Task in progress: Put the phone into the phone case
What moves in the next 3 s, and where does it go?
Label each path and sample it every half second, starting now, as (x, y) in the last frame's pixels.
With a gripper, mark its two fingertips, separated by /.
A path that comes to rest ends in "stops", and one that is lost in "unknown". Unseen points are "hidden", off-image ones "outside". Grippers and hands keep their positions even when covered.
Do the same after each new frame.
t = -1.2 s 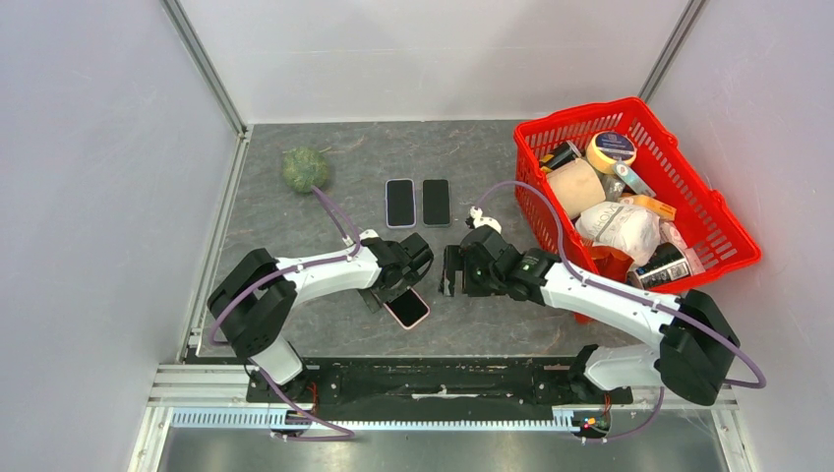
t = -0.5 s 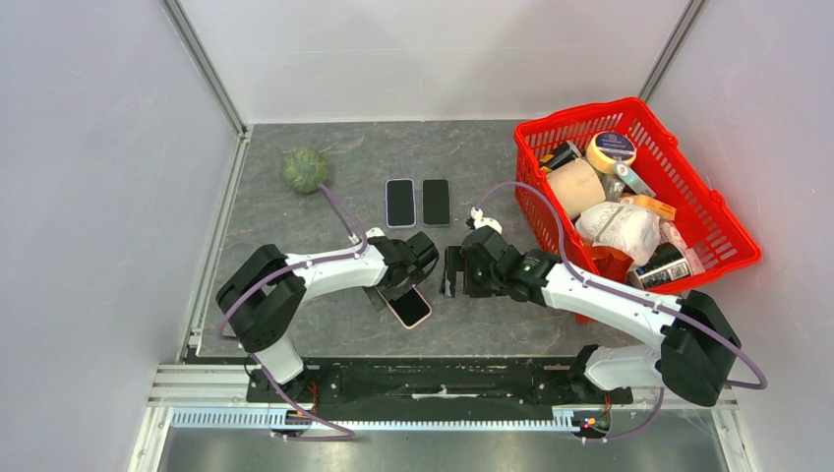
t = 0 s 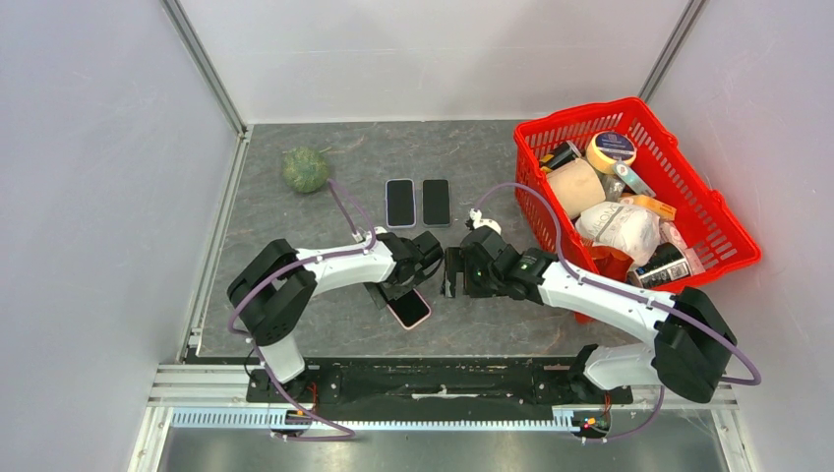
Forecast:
phone in pink case: (404, 303) (386, 260) (365, 211) stops
robot's left gripper: (384, 300)/(408, 284) (355, 276)/(378, 261) (350, 203)/(376, 198) (351, 199)/(378, 198) (347, 192)/(376, 191) (376, 227)/(409, 228) (371, 264)/(404, 266)
robot's right gripper: (443, 291)/(476, 289) (444, 289)/(477, 288) (445, 291)/(477, 289) (448, 293)/(481, 290) (448, 295)/(482, 292) (450, 280)/(484, 278) (449, 272)/(483, 271)

